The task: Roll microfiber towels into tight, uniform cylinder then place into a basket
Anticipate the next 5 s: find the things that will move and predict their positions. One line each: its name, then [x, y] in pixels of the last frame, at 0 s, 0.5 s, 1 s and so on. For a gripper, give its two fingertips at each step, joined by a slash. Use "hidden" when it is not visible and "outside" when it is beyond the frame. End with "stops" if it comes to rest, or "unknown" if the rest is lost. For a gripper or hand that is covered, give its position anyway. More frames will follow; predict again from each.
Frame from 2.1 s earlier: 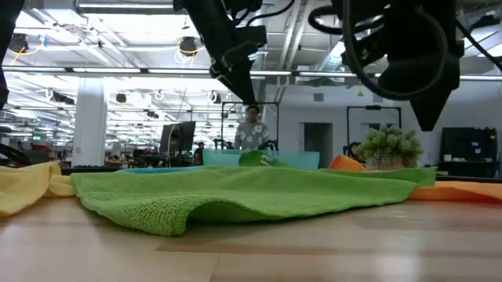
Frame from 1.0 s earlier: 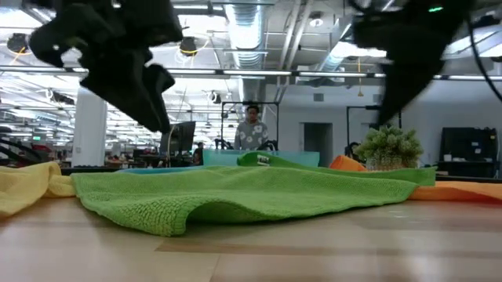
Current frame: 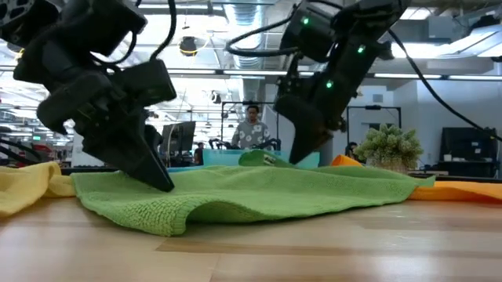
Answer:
green microfiber towel: [243, 194] [241, 194] [239, 194] [235, 194] [231, 194] [219, 194] [204, 194] [192, 194] [194, 195] [204, 197] [224, 202]
robot's left gripper: [173, 188]/[169, 187] [166, 194]/[161, 194] [162, 197]/[157, 196] [159, 199]/[154, 198] [145, 207]/[139, 208] [99, 194]/[87, 194] [118, 123]/[104, 114] [121, 127]/[101, 115] [123, 191]/[106, 190] [141, 194]/[128, 193] [135, 197]/[118, 196]
robot's right gripper: [290, 161]/[290, 161] [287, 136]/[288, 136] [287, 173]/[287, 173] [307, 176]/[307, 176] [314, 148]/[315, 148] [281, 161]/[281, 161] [313, 126]/[313, 126] [361, 175]/[360, 175] [378, 190]/[377, 190] [430, 212]/[430, 212] outside

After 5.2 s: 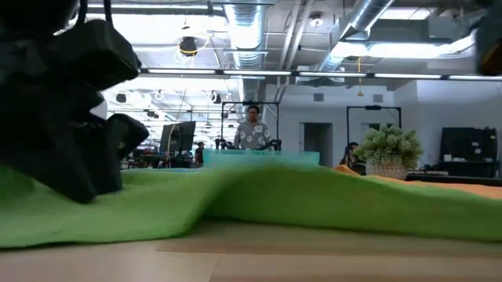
green microfiber towel: [231, 204] [235, 208] [239, 211] [239, 211] [239, 211] [239, 211] [239, 212] [239, 212] [239, 207] [240, 181] [244, 91]
robot's left gripper: [121, 195]/[95, 194] [20, 159]/outside outside outside outside outside outside outside outside outside outside
robot's right gripper: outside outside [465, 131]/[452, 136] [494, 20]/[459, 35] outside/[500, 48] outside outside/[474, 87] outside outside outside outside

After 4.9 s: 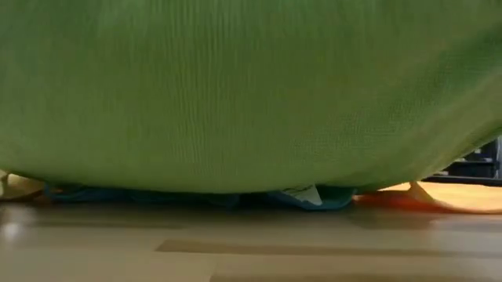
green microfiber towel: [243, 90] [247, 94] [247, 106] [239, 88] [235, 73] [216, 80] [220, 70] [215, 57] [231, 45] [243, 91] [253, 106]
orange microfiber towel: [430, 196] [430, 196] [430, 196] [430, 194] [430, 188] [430, 188] [428, 174] [425, 193] [424, 193] [424, 193] hidden
robot's right gripper: outside outside [493, 62]/[492, 62] outside outside [389, 30]/[389, 30] outside outside outside outside outside

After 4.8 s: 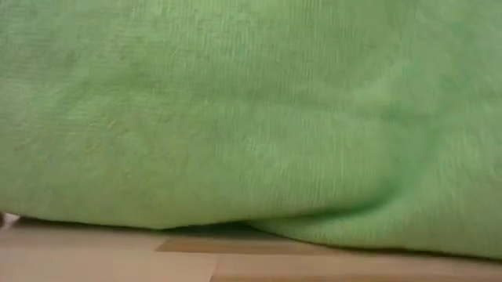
green microfiber towel: [255, 106] [251, 106] [243, 106] [225, 95] [234, 57] [242, 85] [242, 121] [224, 154] [207, 167] [204, 175] [201, 184]
yellow microfiber towel: hidden hidden hidden [33, 182] [32, 182] [29, 184] [27, 185] hidden hidden hidden [24, 188]
robot's left gripper: outside outside outside outside outside outside outside outside [23, 117]/[23, 117] [41, 120]/[41, 120] [48, 121]/[40, 117]
robot's right gripper: outside outside outside outside outside outside outside [374, 119]/[374, 119] [346, 150]/[346, 150] [339, 164]/[338, 161] [340, 168]/[339, 156]

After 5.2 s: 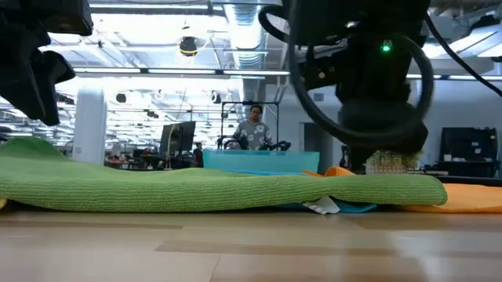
green microfiber towel: [200, 188] [200, 188] [200, 188] [200, 189] [198, 189] [185, 188] [178, 187] stops
blue microfiber towel: [216, 190] [216, 190] [216, 190] [216, 190] [218, 189] [230, 183] [250, 179] [276, 176] [289, 174] [289, 174] [301, 173]
robot's left gripper: [58, 123]/[45, 118] [120, 76]/[110, 62] [137, 139]/[121, 133] [113, 174]/[93, 173] [81, 194]/[52, 195] [59, 202]/[22, 203] [13, 208]/outside stops
robot's right gripper: [353, 163]/[352, 149] [363, 127]/[362, 117] [314, 78]/[316, 75] [257, 100]/[258, 100] [236, 163]/[236, 163] [239, 185]/[239, 185] [292, 174]/[292, 174] [333, 140]/[333, 140] [303, 94]/[303, 94] [260, 132]/[260, 132] [265, 184]/[265, 184]

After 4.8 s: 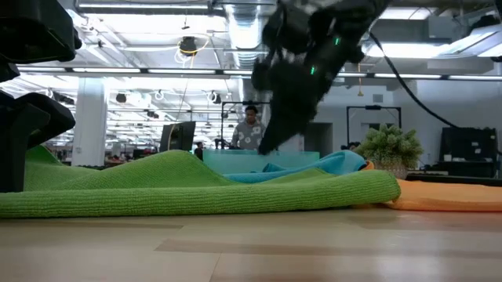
green microfiber towel: [177, 188] [171, 188] [165, 188] [163, 188] [163, 188] [164, 188] [167, 189] [183, 188] [215, 191] [233, 195] [238, 196]
blue microfiber towel: [289, 174] [319, 172] [350, 171] [376, 168] [386, 168] [381, 171] [381, 171] [380, 171] [377, 171] stops
robot's left gripper: [14, 208]/outside [11, 209]/outside [8, 212]/outside [6, 213]/outside [6, 209]/outside [27, 185]/outside [94, 183]/[78, 182] [132, 181]/[129, 183] [184, 173]/[183, 178] [223, 159]/[214, 166] [165, 137]/[148, 139]
robot's right gripper: [259, 155]/[259, 155] [264, 188]/[264, 188] [340, 174]/[340, 173] [386, 156]/[386, 155] [385, 123]/[385, 123] [329, 118]/[329, 118] [308, 176]/[308, 176] [334, 203]/[334, 202] [370, 209]/[369, 209] [401, 202]/[400, 203] [407, 199]/[406, 199]

